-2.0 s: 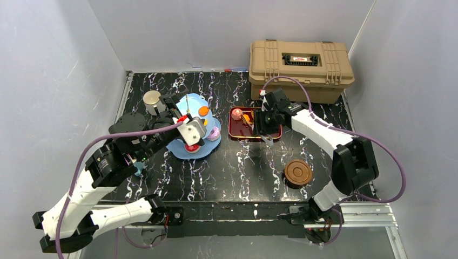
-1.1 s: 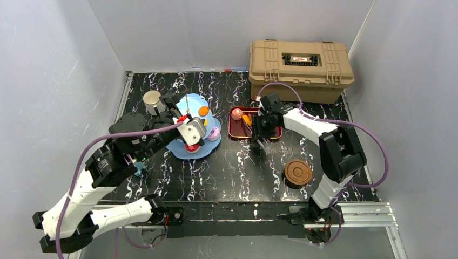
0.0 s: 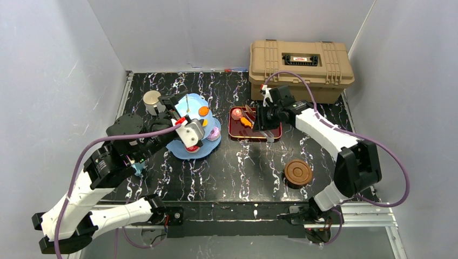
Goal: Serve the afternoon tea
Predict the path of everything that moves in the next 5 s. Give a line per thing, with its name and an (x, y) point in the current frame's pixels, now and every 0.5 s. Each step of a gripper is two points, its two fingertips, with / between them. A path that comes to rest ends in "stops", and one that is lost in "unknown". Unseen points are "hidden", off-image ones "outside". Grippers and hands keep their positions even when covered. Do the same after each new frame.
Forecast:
metal serving tongs: (258, 124) (257, 126) (256, 128) (256, 129) (257, 130) (257, 130) (258, 126) (260, 121) (257, 135) (255, 147) (255, 147)
orange fish-shaped pastry: (245, 122) (246, 121) (247, 121) (247, 121) (247, 121) (252, 118) (254, 117) (254, 117) hidden (254, 115) (254, 115)
robot's right gripper: (253, 130)/(260, 129) (252, 130)/(259, 130) (253, 135)/(259, 134) (251, 136)/(260, 135) (252, 138)/(261, 137) (256, 140)/(260, 140) (256, 136)/(260, 136) (257, 128)/(261, 128) (245, 131)/(260, 131) (248, 144)/(266, 141) (252, 150)/(271, 149)

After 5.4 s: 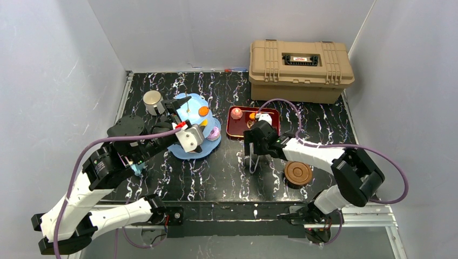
metal serving tongs: (255, 147) (256, 147) (256, 148) (254, 144) (252, 140) (251, 135) (249, 131) (247, 129) (245, 127) stops
robot's right gripper: (246, 149)/(266, 148) (244, 153)/(263, 151) (253, 152)/(264, 151) (251, 144)/(261, 141) (245, 140)/(254, 137) (249, 138)/(259, 135) (247, 136)/(256, 133) (245, 134)/(253, 130) (243, 132)/(250, 128) stops

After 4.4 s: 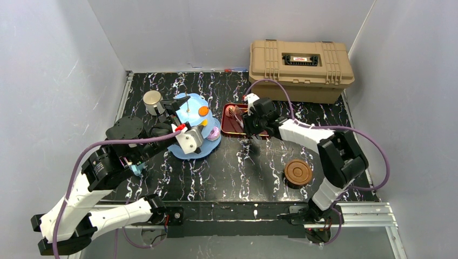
robot's right gripper: (244, 131)/(251, 127) (245, 129)/(251, 126) (244, 128)/(250, 125) (243, 129)/(249, 126) (241, 128)/(249, 124) (239, 127)/(248, 123) (241, 126)/(250, 122) (239, 126)/(248, 122) (237, 124)/(246, 120) (240, 126)/(247, 123) (241, 129)/(247, 126)

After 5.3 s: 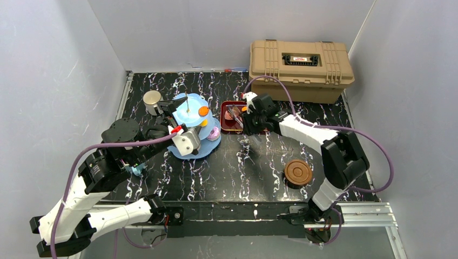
round peach-pink pastry: (230, 114) (231, 119) (229, 123) (228, 124) (228, 123) stops
robot's right gripper: (244, 131)/(250, 128) (246, 133)/(252, 130) (245, 122)/(251, 119) (244, 135)/(250, 132) (245, 140)/(252, 136) (243, 136)/(251, 132) (242, 137)/(250, 134) (241, 135)/(247, 131) (242, 136)/(249, 133) (241, 129)/(247, 126) (241, 132)/(247, 129)

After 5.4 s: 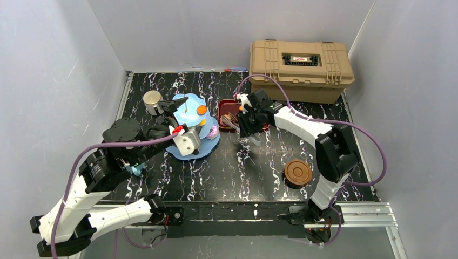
metal serving tongs: (240, 129) (242, 140) (242, 142) (242, 142) (243, 141) (246, 142) (250, 144) (247, 144) (245, 145) stops
robot's left gripper: (190, 99)/(203, 125) (190, 99)/(202, 125) (199, 115)/(206, 142) (222, 141)/(217, 160) (232, 147)/(224, 163) (244, 147)/(234, 159) (255, 142)/(245, 150) (253, 140)/(249, 145) (250, 144)/(249, 145) (250, 150)/(249, 151) (250, 136)/(249, 137)
robot's right gripper: (241, 136)/(247, 133) (235, 134)/(249, 128) (246, 146)/(257, 141) (245, 140)/(252, 137) (248, 140)/(248, 140) (253, 137)/(253, 137) (260, 148)/(260, 148) (255, 150)/(255, 150) (251, 155)/(251, 155) (249, 162)/(249, 162) (241, 143)/(253, 145)

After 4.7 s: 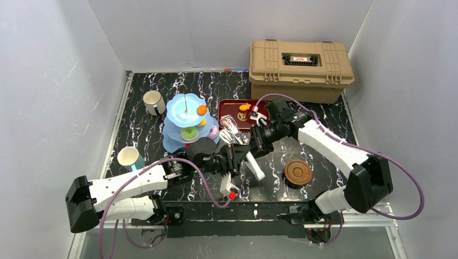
metal serving tongs: (243, 147) (242, 140) (243, 141) (244, 145) (248, 143) (252, 142) (253, 140) (251, 139) (248, 138) (239, 141) (233, 149)
robot's left gripper: (250, 148)/(249, 149) (247, 137)/(247, 137) (249, 138)/(249, 138) (249, 142)/(249, 142) (254, 140)/(254, 141) (256, 138)/(256, 138) (259, 132)/(259, 133) (260, 130)/(260, 131) (260, 131)/(260, 131) (240, 132)/(240, 132) (237, 139)/(237, 139)
robot's right gripper: (244, 159)/(246, 159) (241, 135)/(252, 134) (235, 123)/(243, 129) (236, 117)/(243, 122) (226, 127)/(231, 133) (233, 137)/(236, 142) (237, 140)/(239, 146) (236, 148)/(238, 153) (233, 148)/(238, 156) (238, 145)/(252, 137) (255, 137)/(267, 117)

